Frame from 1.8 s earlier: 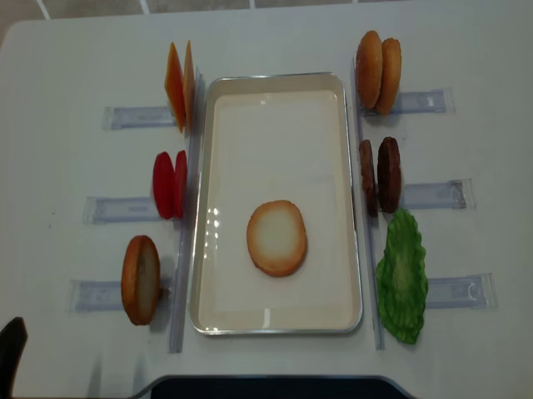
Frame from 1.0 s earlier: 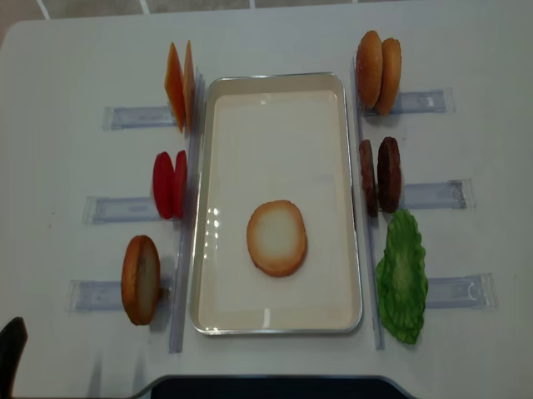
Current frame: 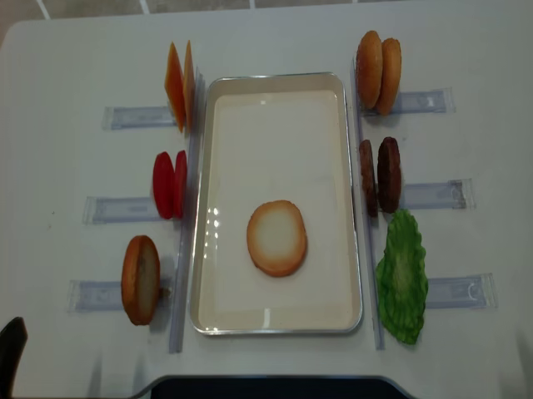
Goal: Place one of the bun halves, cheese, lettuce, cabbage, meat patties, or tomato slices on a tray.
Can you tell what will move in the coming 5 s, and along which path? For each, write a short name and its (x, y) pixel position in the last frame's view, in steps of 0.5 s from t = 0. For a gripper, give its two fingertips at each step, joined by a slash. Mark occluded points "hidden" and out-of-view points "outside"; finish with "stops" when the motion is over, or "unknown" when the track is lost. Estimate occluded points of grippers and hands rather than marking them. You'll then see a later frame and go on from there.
green lettuce leaf: (406, 268) (406, 268) (406, 268) (406, 268) (406, 268) (406, 268) (406, 268) (408, 268) (410, 259) (404, 243) (350, 213)
right gripper: outside outside (526, 216)/(531, 221) (500, 225)/(517, 230) (457, 241)/(490, 246) (415, 255)/(464, 261) (410, 254)/(445, 257) (411, 259)/(426, 259) (415, 244)/(423, 244) (411, 221)/(418, 221) (355, 197)/(362, 199)

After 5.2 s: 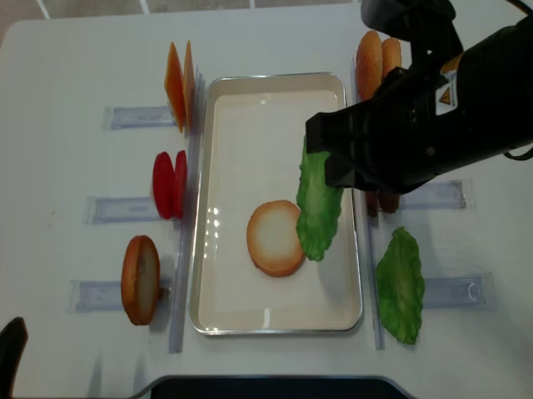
green lettuce leaf: (319, 196) (261, 219) (236, 228) (251, 215) (251, 220) (254, 226) (259, 231) (261, 232) (262, 234) (267, 237) (270, 235)
right gripper: (326, 184)/(333, 185) (262, 206)/(268, 208) (241, 215)/(247, 217) (252, 202)/(258, 204) (252, 207)/(258, 208) (256, 213)/(262, 214) (265, 213)/(271, 215) (271, 214)/(276, 216) (274, 218)/(284, 219) (276, 223)/(318, 220) (292, 201)/(337, 197)

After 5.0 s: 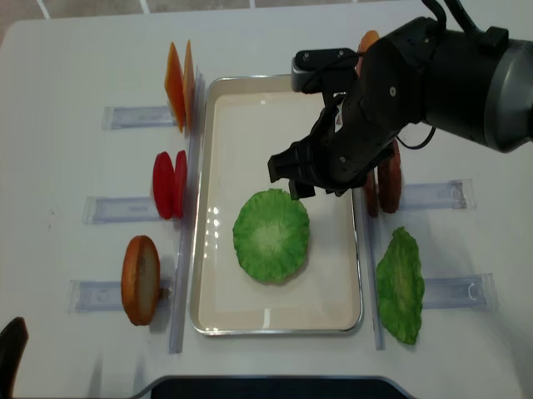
right gripper: (293, 199)/(338, 195) (325, 171)/(364, 163) (394, 137)/(433, 136) (455, 114)/(495, 116) (485, 110)/(526, 113) (496, 130)/(529, 132) (521, 177)/(531, 180) outside outside outside outside

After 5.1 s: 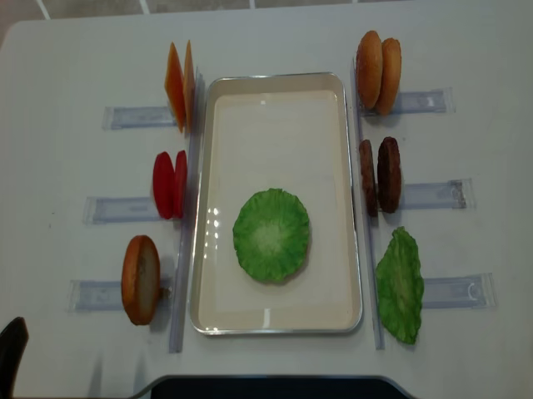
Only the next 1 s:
left gripper: (19, 318)/(0, 318) (25, 318)/(0, 318) (35, 318)/(0, 318)

